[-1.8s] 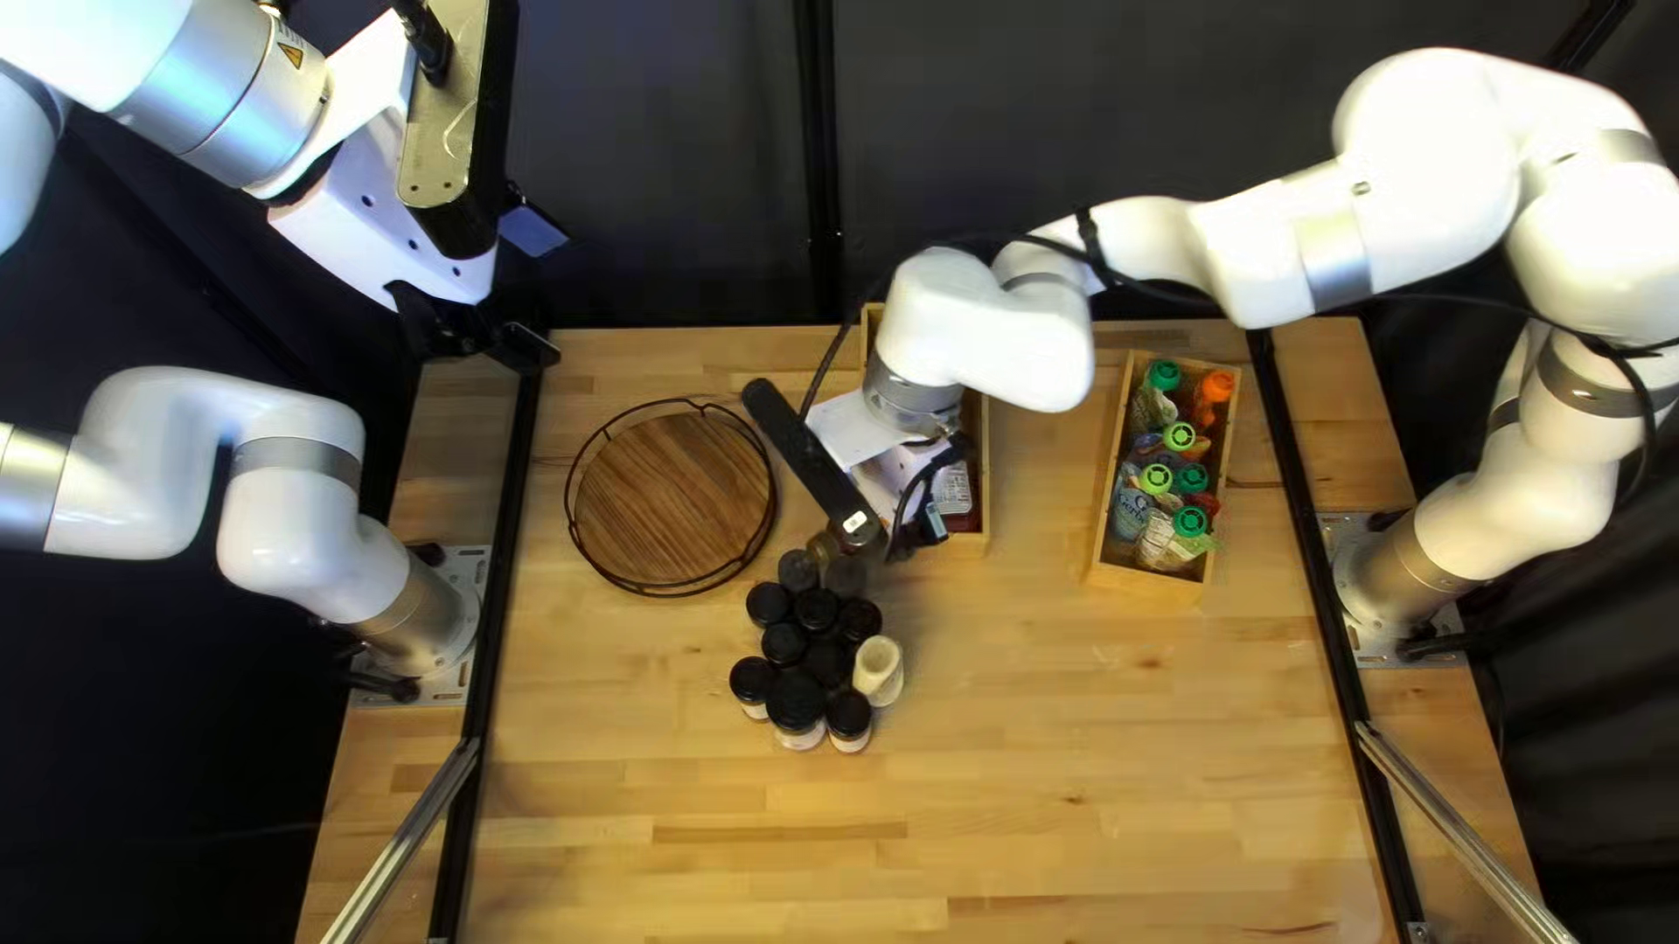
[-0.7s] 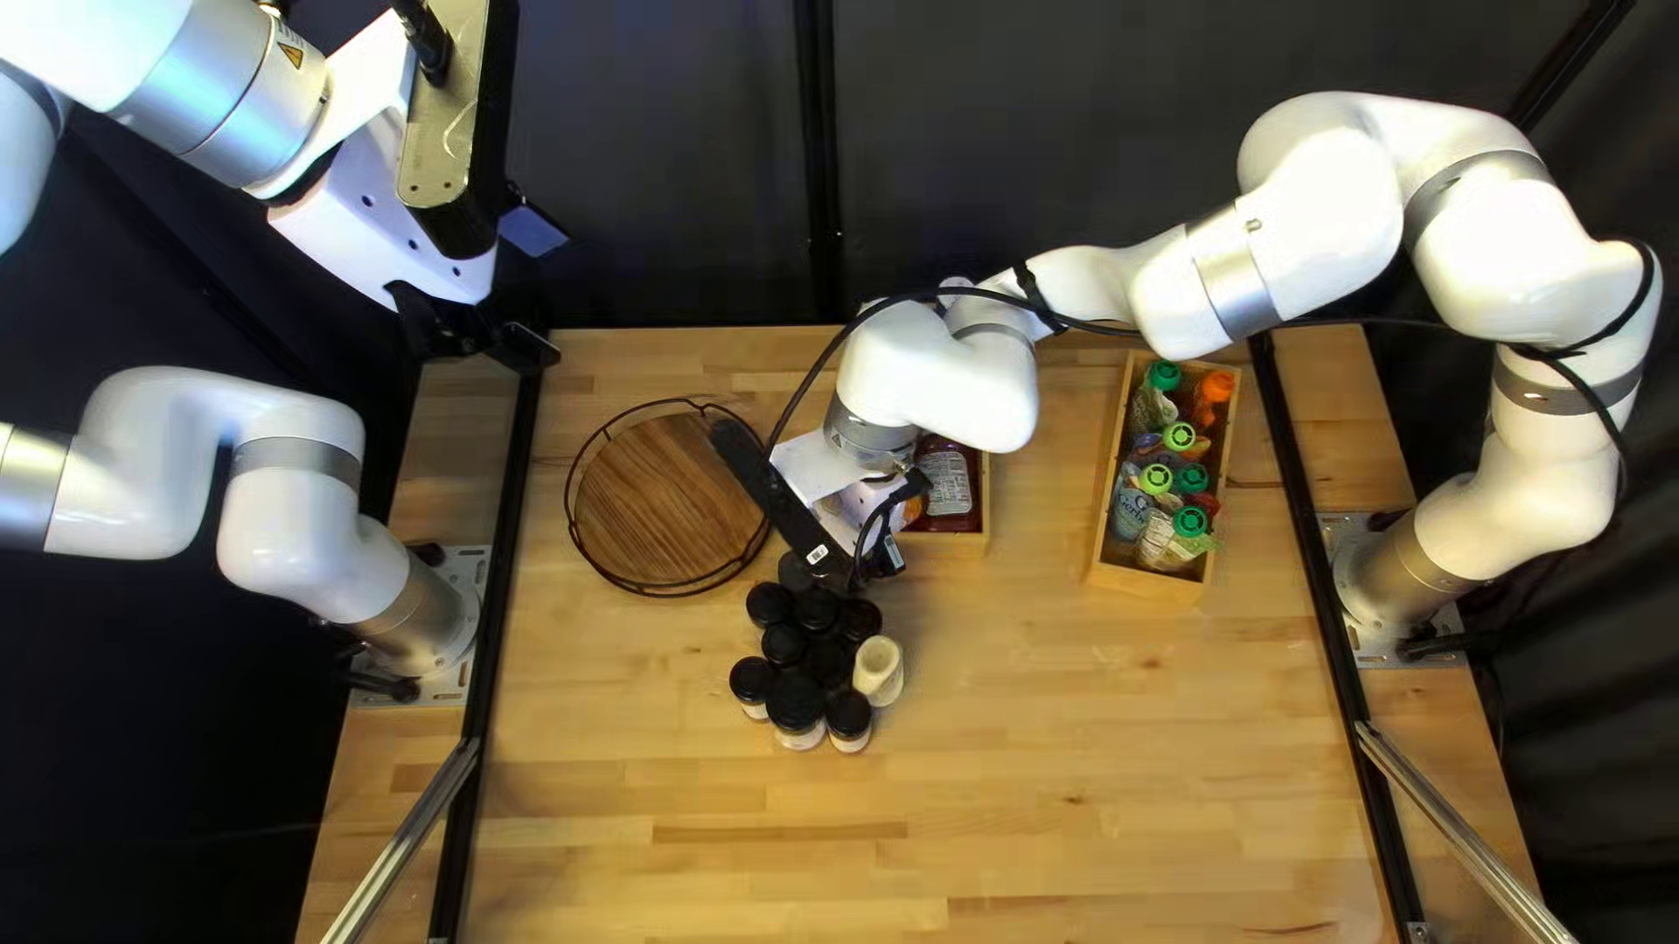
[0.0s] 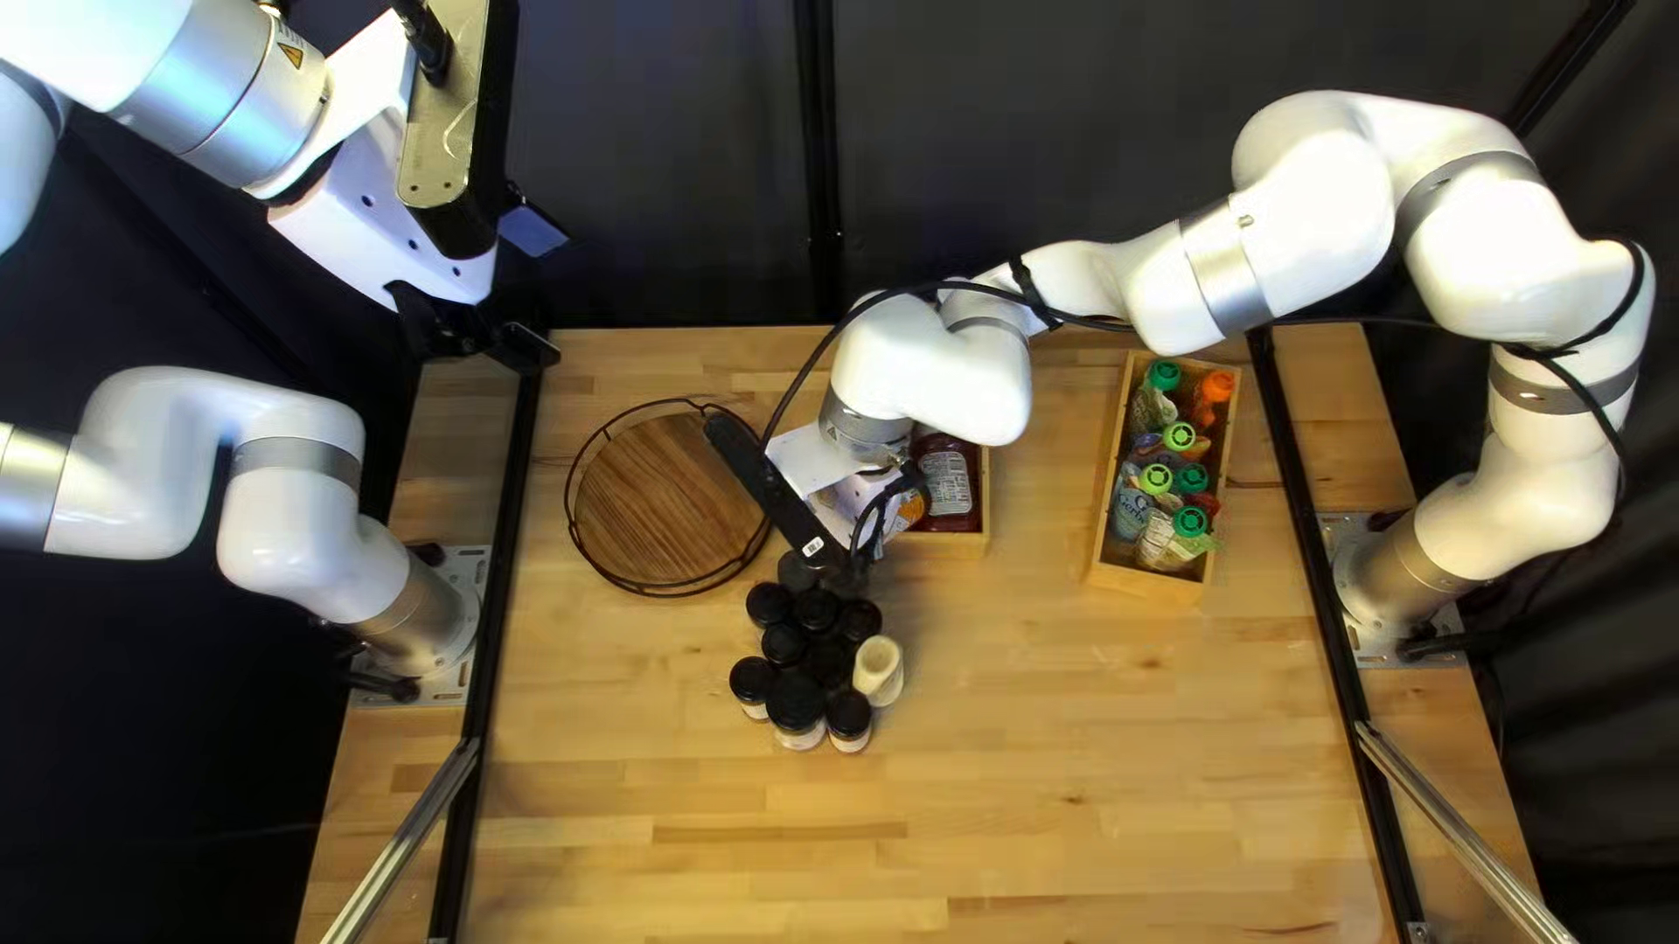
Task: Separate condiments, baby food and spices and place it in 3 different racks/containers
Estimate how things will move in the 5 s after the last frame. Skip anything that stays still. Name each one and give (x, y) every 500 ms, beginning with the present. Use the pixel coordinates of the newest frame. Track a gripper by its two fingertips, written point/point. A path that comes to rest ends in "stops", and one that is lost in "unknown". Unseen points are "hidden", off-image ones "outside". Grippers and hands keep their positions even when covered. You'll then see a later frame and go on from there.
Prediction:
brown sauce bottle with orange label: (871, 519) (874, 509) (874, 498) (872, 501) (868, 510) (869, 512) (874, 514) (875, 510) (868, 493) (896, 478) (931, 470)
right gripper: (821, 535)/(842, 556) (831, 509)/(852, 530) (840, 487)/(864, 511) (838, 477)/(874, 513) (821, 470)/(886, 531) (816, 496)/(877, 548) (819, 513)/(869, 558) (835, 512)/(861, 538) (837, 477)/(863, 501) (866, 446)/(891, 468) (900, 419)/(924, 440)

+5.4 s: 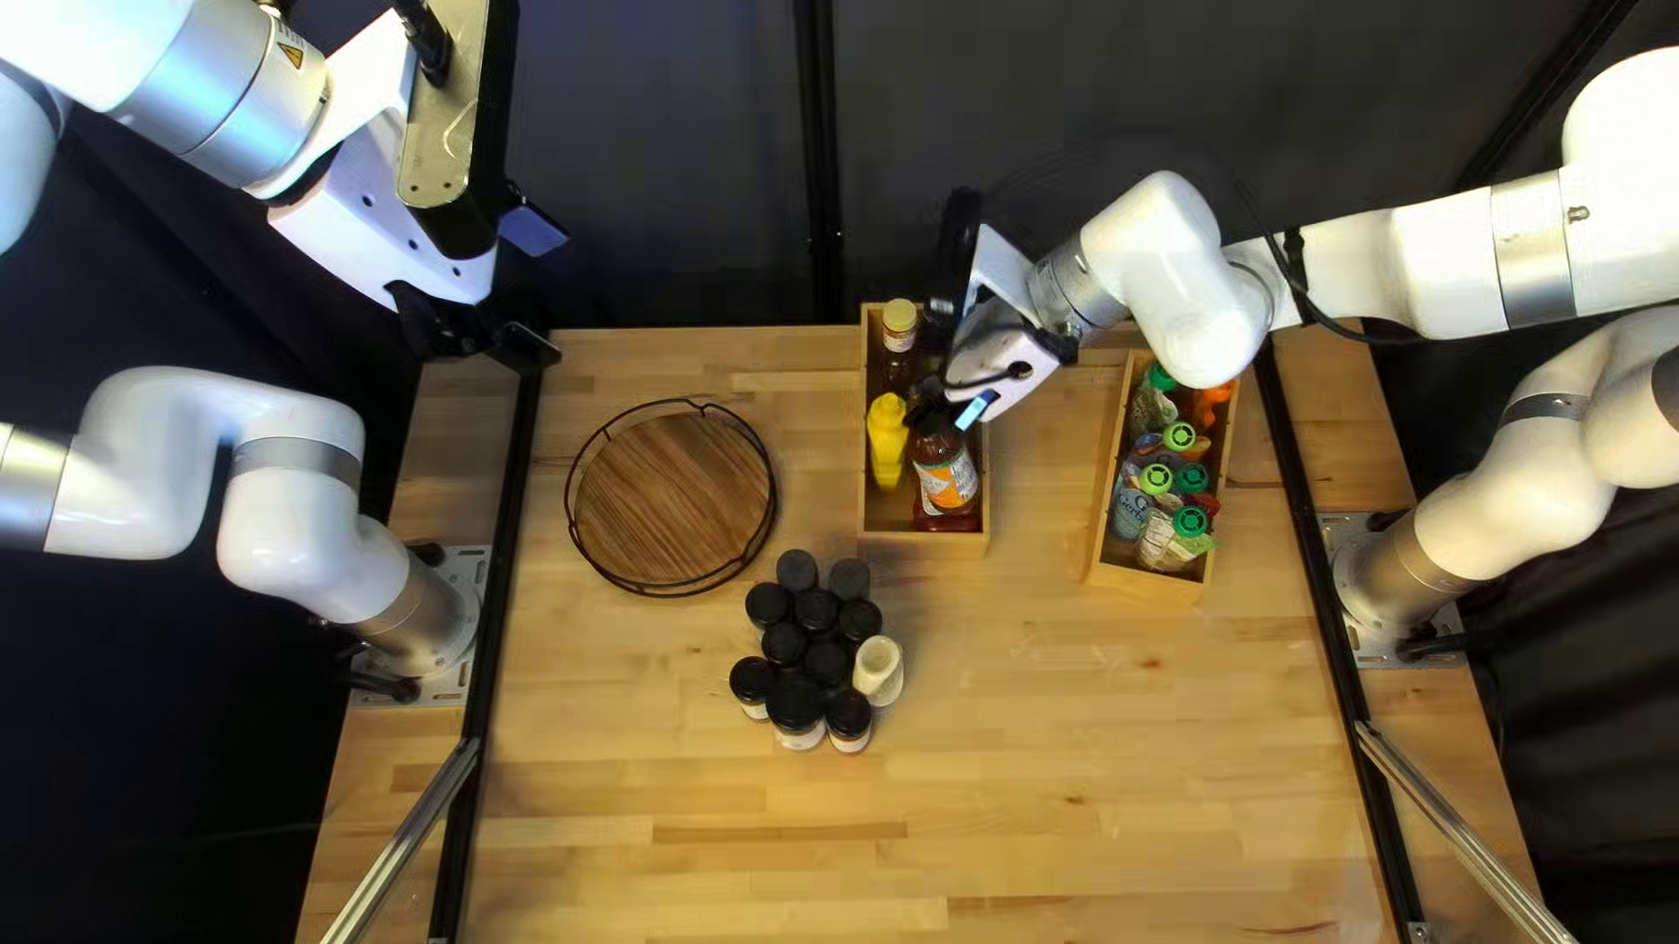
brown sauce bottle with orange label: (942, 462) (944, 445) (940, 426) (933, 438) stops
right gripper: (913, 404)/(939, 422) (915, 377)/(934, 401) (908, 365)/(927, 389) (902, 375)/(922, 416) (877, 414)/(911, 492) (868, 543)/(924, 609) (848, 613)/(912, 680) (834, 631)/(899, 697) (843, 636)/(902, 693) (852, 637)/(908, 692) (855, 642)/(900, 684)

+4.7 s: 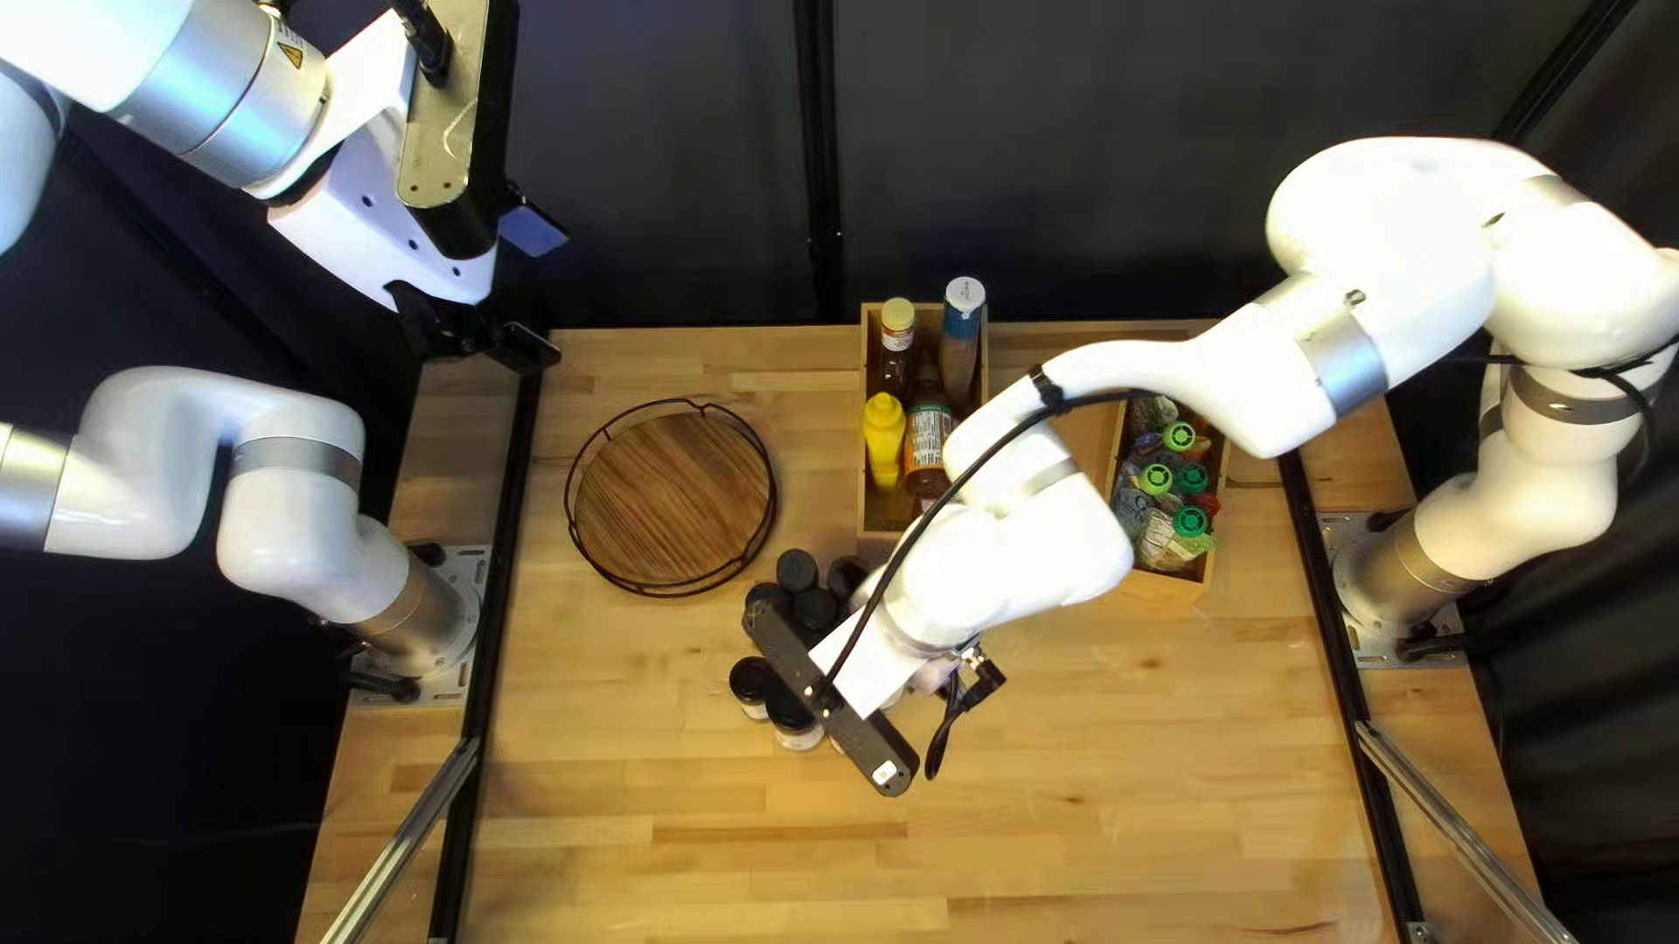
white squeeze bottle: (879, 671) hidden hidden hidden (915, 495) (908, 483) (901, 487) stops
black-lidded spice jar with white label: hidden (864, 627) (868, 624) hidden (892, 593) stops
dark spice jar with black lid: (847, 587) (847, 587) (836, 570) (819, 543) stops
right gripper: (855, 637)/(910, 692) (863, 640)/(903, 679) (889, 608)/(923, 642) (906, 535)/(940, 569) (897, 471)/(931, 505) (891, 458)/(925, 491) stops

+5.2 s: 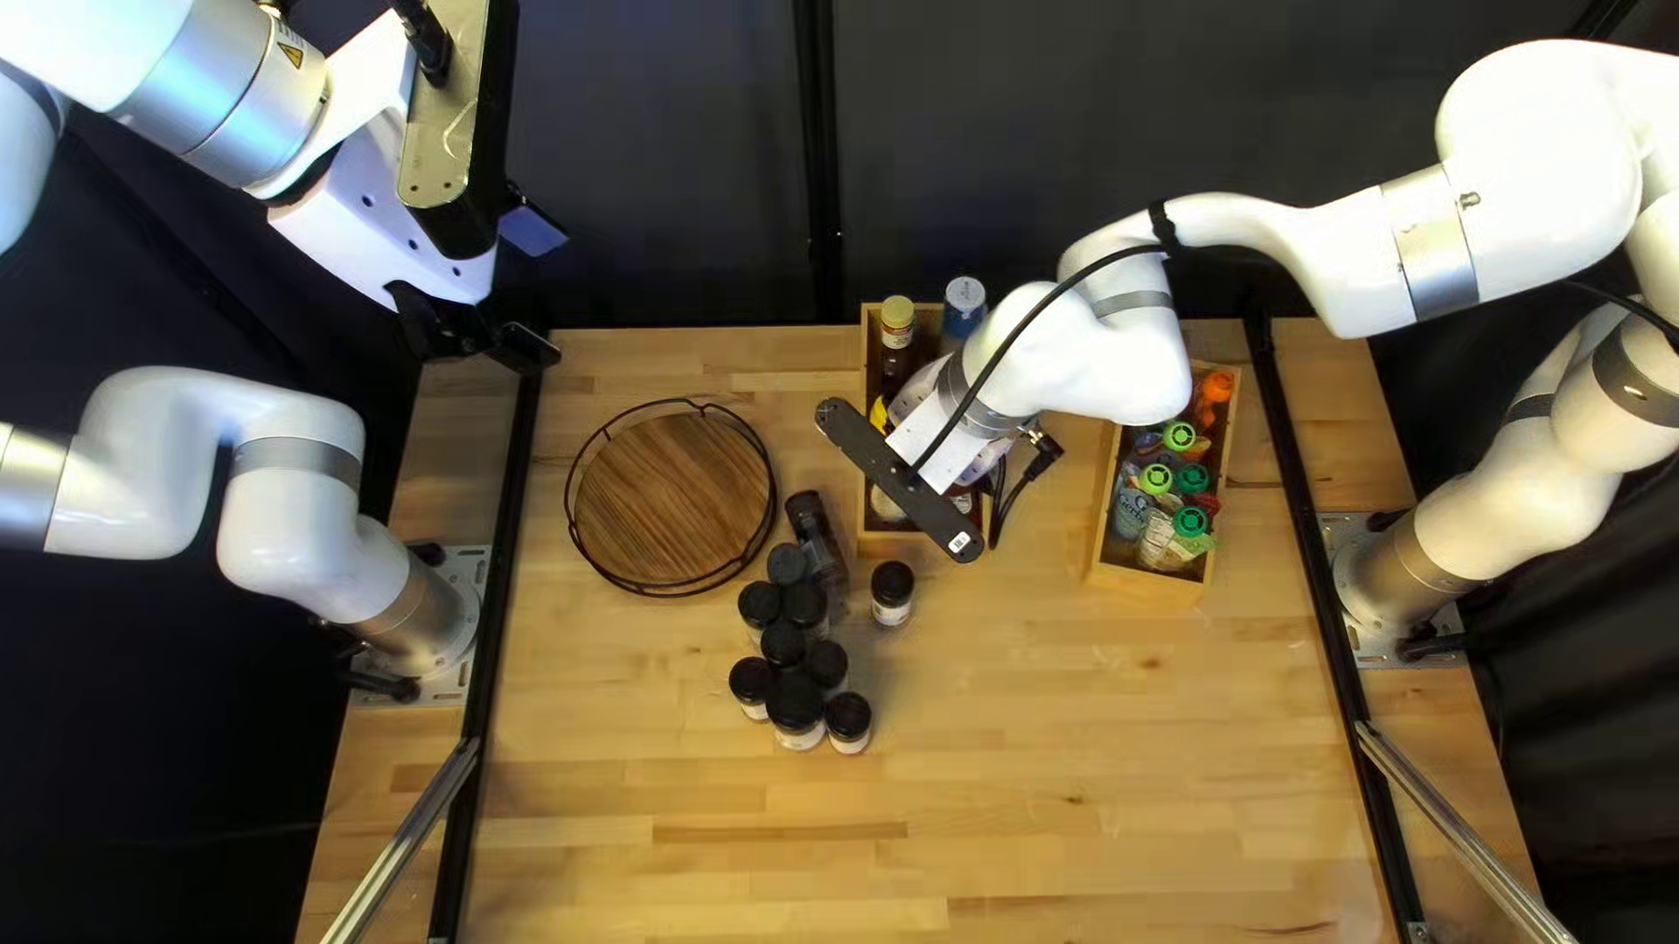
left gripper: (556, 359)/(564, 244) (556, 359)/(564, 244) (556, 359)/(564, 244) (556, 359)/(564, 244) (556, 359)/(564, 244) (556, 359)/(564, 244) (556, 359)/(564, 244) (556, 359)/(564, 244) (556, 359)/(564, 244) (588, 388)/(594, 274) (659, 491)/(672, 385)
right gripper: (876, 456)/(913, 493) (885, 457)/(942, 518) (911, 495)/(976, 562) (984, 434)/(1037, 507) (1162, 273)/(1202, 363) (1234, 232)/(1273, 327) (1219, 221)/(1253, 325) stops

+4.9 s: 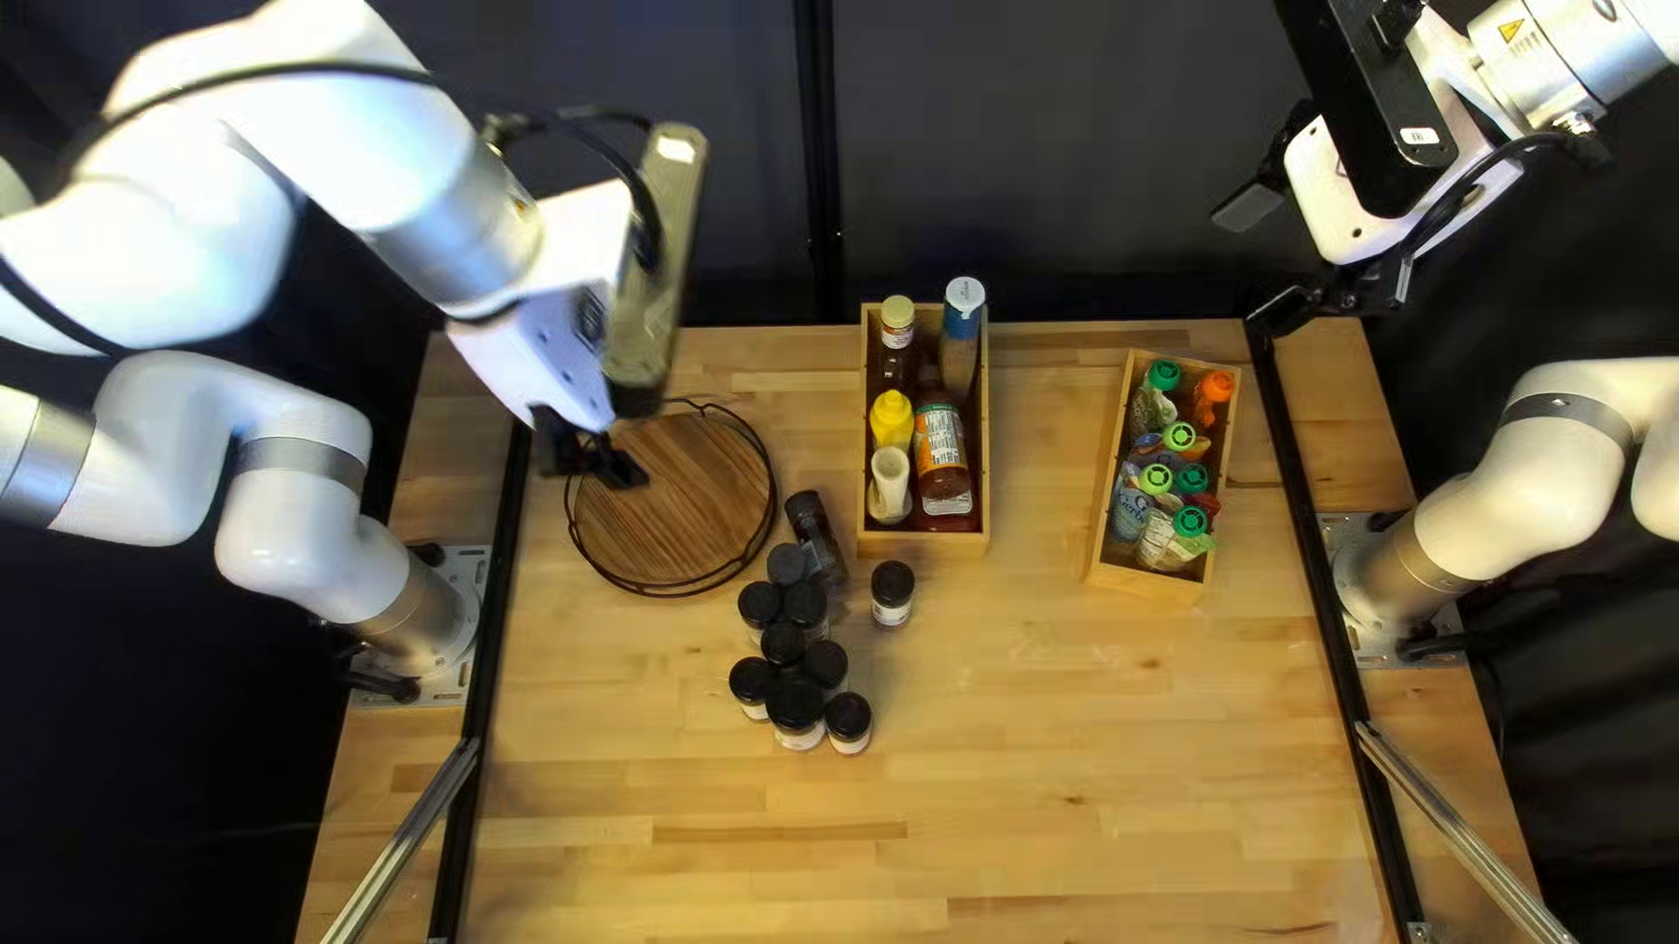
black-lidded spice jar with white label: (892, 593) (892, 593) (892, 593) (892, 593) hidden hidden hidden hidden (725, 482) (674, 446) (682, 431)
left gripper: (643, 482)/(659, 375) (747, 539)/(740, 438) (852, 595)/(822, 502) (914, 632)/(867, 544) (916, 632)/(868, 553) (910, 621)/(871, 559) (904, 609)/(875, 565) (827, 564)/(806, 522) (723, 504)/(712, 460) (666, 461)/(672, 420) (674, 447)/(681, 407)

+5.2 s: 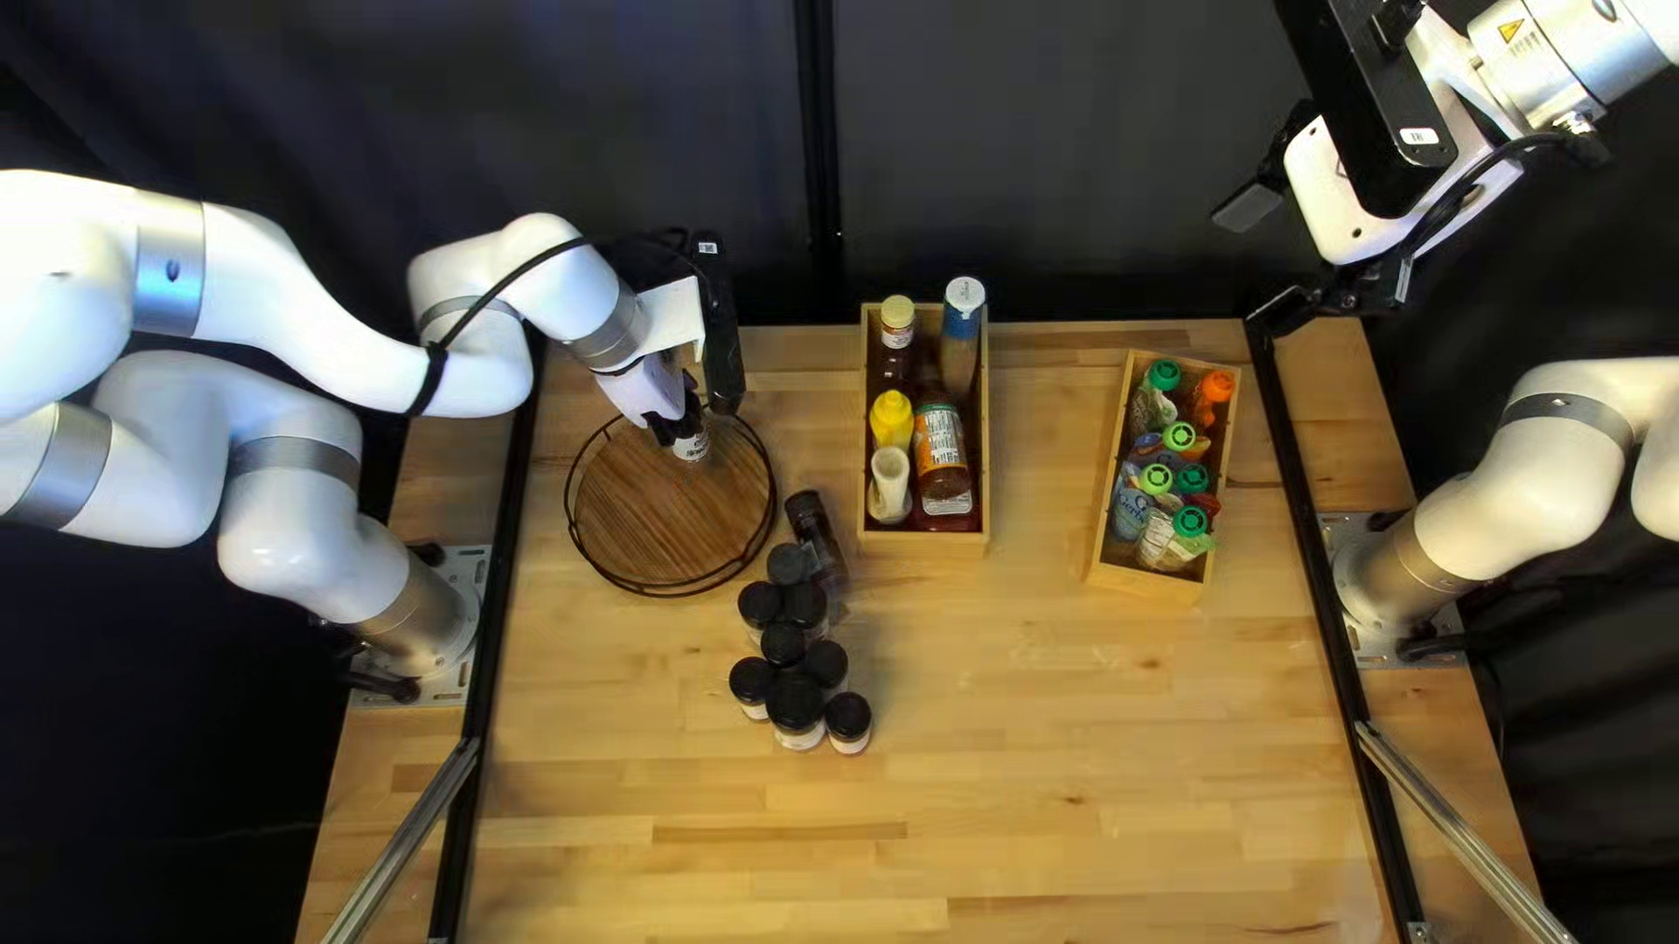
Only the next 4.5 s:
left gripper: (677, 443)/(685, 404) (680, 448)/(689, 408) (693, 507)/(723, 441) (713, 590)/(765, 513) (737, 687)/(807, 617) (752, 738)/(829, 667) (754, 746)/(833, 674) (767, 733)/(823, 681) (767, 728)/(814, 686) (717, 673)/(765, 631)

